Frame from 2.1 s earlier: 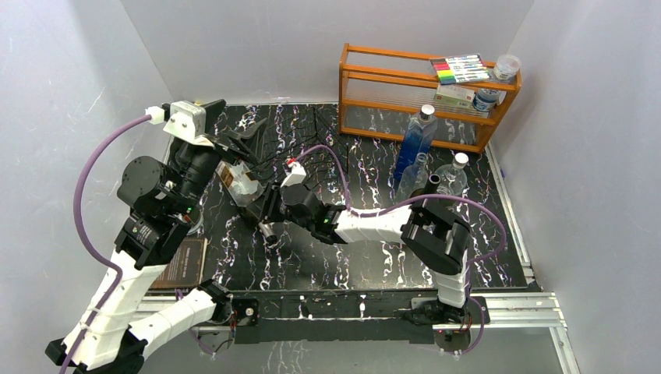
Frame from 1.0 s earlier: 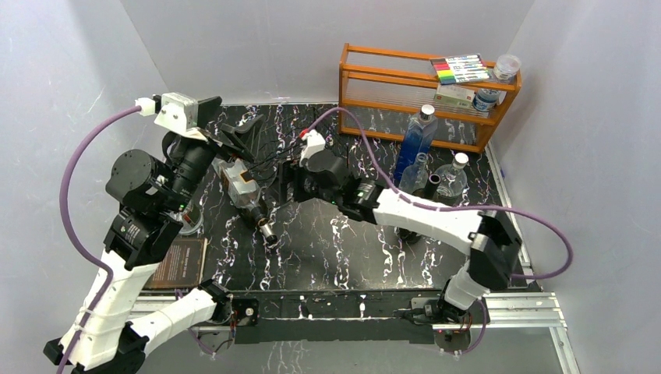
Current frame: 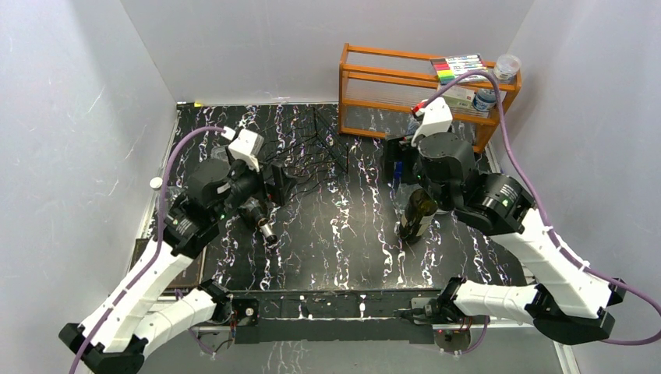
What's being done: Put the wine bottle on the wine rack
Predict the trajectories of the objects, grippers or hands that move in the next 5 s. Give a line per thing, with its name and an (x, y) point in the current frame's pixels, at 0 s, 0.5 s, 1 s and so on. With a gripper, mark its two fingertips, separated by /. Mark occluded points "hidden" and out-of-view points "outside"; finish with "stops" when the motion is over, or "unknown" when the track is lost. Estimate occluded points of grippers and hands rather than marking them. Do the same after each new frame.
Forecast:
dark green wine bottle: (418, 214) (418, 214) (418, 214) (418, 214) (418, 214) (393, 214) (361, 214) (341, 215) (333, 215) (333, 208) (333, 201)
robot's left gripper: (268, 165)/(298, 177) (274, 154)/(304, 169) (279, 154)/(308, 169) (279, 154)/(308, 169) (291, 154)/(318, 170) (313, 169)/(335, 185) (321, 198)/(340, 216) (328, 206)/(342, 229) (330, 212)/(340, 236) (333, 218)/(339, 239) (324, 191)/(330, 217)
robot's right gripper: (381, 157)/(415, 150) (414, 174)/(452, 174) (414, 179)/(442, 181) (424, 176)/(439, 177) (423, 183)/(435, 183) (391, 176)/(402, 175) (367, 179)/(376, 178) (358, 177)/(366, 176) (351, 182)/(359, 181) (350, 181)/(358, 179) (348, 188)/(365, 181)

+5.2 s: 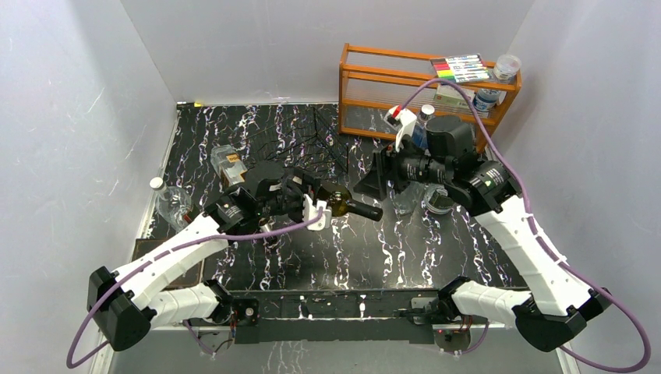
dark green wine bottle: (333, 198) (337, 192) (339, 188) (341, 185) (345, 179) (351, 175) (344, 186) (331, 201) (321, 208) (306, 210) (295, 207)
robot's left gripper: (323, 177)/(320, 203) (330, 172)/(322, 195) (338, 164)/(330, 187) (337, 167)/(329, 190) (339, 152)/(334, 184) (319, 144)/(326, 180) (298, 142)/(329, 160) (289, 156)/(321, 169) (295, 164)/(326, 176) (290, 160)/(321, 173) (284, 157)/(317, 170)
robot's right gripper: (354, 186)/(371, 174) (357, 208)/(372, 197) (355, 214)/(367, 207) (350, 216)/(359, 210) (355, 209)/(364, 204) (365, 205)/(374, 202) (358, 220)/(368, 218) (345, 232)/(354, 230) (328, 236)/(338, 234) (317, 232)/(326, 230) (300, 229)/(308, 227)

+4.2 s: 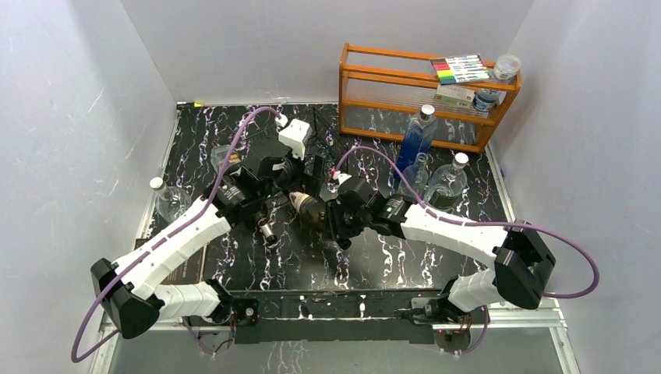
dark green wine bottle: (312, 211) (301, 209) (290, 206) (280, 199) (277, 194) stops
robot's left gripper: (294, 163)/(325, 176) (289, 160)/(320, 173) (281, 150)/(314, 164) (276, 142)/(311, 156) (279, 146)/(313, 159) (278, 145)/(311, 161) (272, 119)/(309, 136) (276, 118)/(311, 140) (283, 132)/(313, 158) (306, 164)/(335, 177) (325, 163)/(353, 173)
robot's right gripper: (324, 236)/(333, 234) (312, 231)/(320, 229) (296, 226)/(304, 224) (281, 216)/(289, 213) (278, 213)/(288, 210) (272, 213)/(293, 207) (270, 198)/(293, 192) (308, 173)/(335, 168) (400, 128)/(435, 132) (409, 161)/(441, 164) (413, 167)/(435, 169)

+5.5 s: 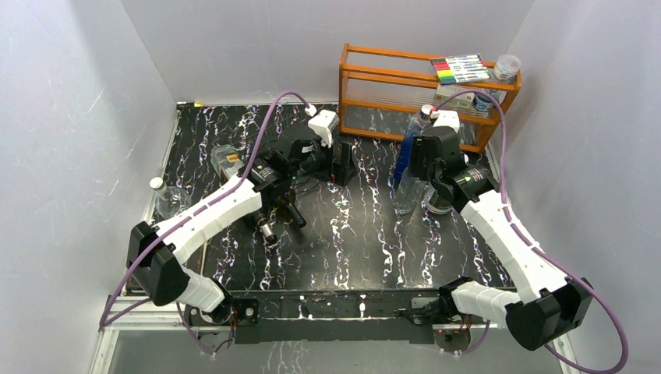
slim clear glass bottle: (411, 185) (411, 185) (380, 196) (360, 196) (351, 193) (346, 183) (346, 172) (348, 169) (347, 170) stops
robot's left gripper: (330, 162)/(358, 171) (329, 163)/(357, 172) (334, 194)/(357, 208) (335, 204)/(352, 224) (341, 199)/(351, 214) (334, 192)/(343, 208) (331, 162)/(334, 178) (340, 150)/(340, 164) (345, 151)/(344, 164) stops
robot's right gripper: (414, 163)/(433, 165) (414, 165)/(426, 165) (390, 171)/(400, 171) (374, 171)/(383, 173) (371, 171)/(380, 173) (367, 175)/(383, 177) (372, 182)/(394, 174) (370, 182)/(390, 171) (363, 189)/(379, 178) (363, 190)/(377, 180) (357, 194)/(374, 181)

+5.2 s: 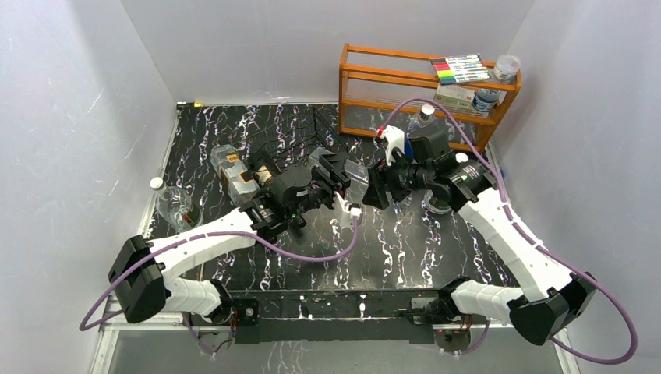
slim clear glass bottle: (347, 175) (348, 175) (349, 174) (359, 171) (350, 190) (335, 201) (321, 196) (306, 188) (298, 179) (295, 175) (295, 175)
robot's left gripper: (346, 156)/(344, 172) (347, 159)/(344, 175) (342, 151)/(342, 180) (318, 152)/(332, 183) (290, 129)/(326, 147) (273, 137)/(310, 154) (267, 139)/(304, 158) (276, 138)/(312, 157) stops
robot's right gripper: (363, 200)/(379, 188) (364, 202)/(379, 192) (365, 198)/(381, 188) (373, 200)/(391, 193) (363, 217)/(381, 211) (340, 223)/(358, 218) (324, 213)/(342, 210) (300, 191)/(317, 188) (297, 189)/(314, 187) (297, 187)/(315, 185) (295, 185)/(319, 180)

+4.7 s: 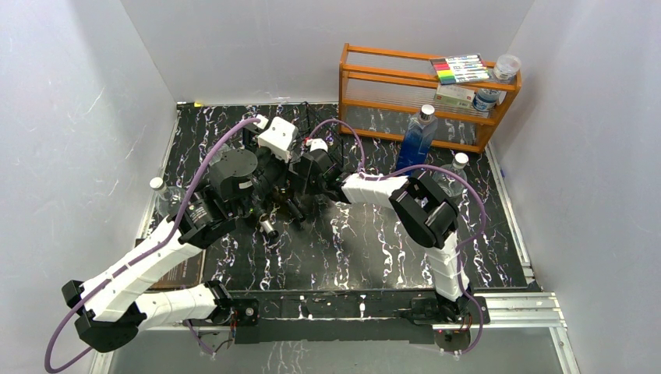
robot's left gripper: (276, 140)/(312, 159) (276, 141)/(311, 160) (274, 152)/(310, 168) (275, 158)/(310, 173) (273, 163)/(308, 178) (274, 165)/(308, 179) (271, 155)/(307, 169) (267, 151)/(303, 164) (274, 154)/(309, 168) (283, 156)/(316, 172) (284, 157)/(318, 174)
robot's right gripper: (296, 187)/(315, 184) (295, 184)/(319, 180) (303, 196)/(326, 190) (315, 206)/(325, 203) (311, 204)/(320, 201) (304, 201)/(321, 195) (310, 184)/(334, 175) (372, 141)/(403, 139) (435, 125)/(467, 132) (421, 108)/(448, 112) (422, 113)/(436, 114)

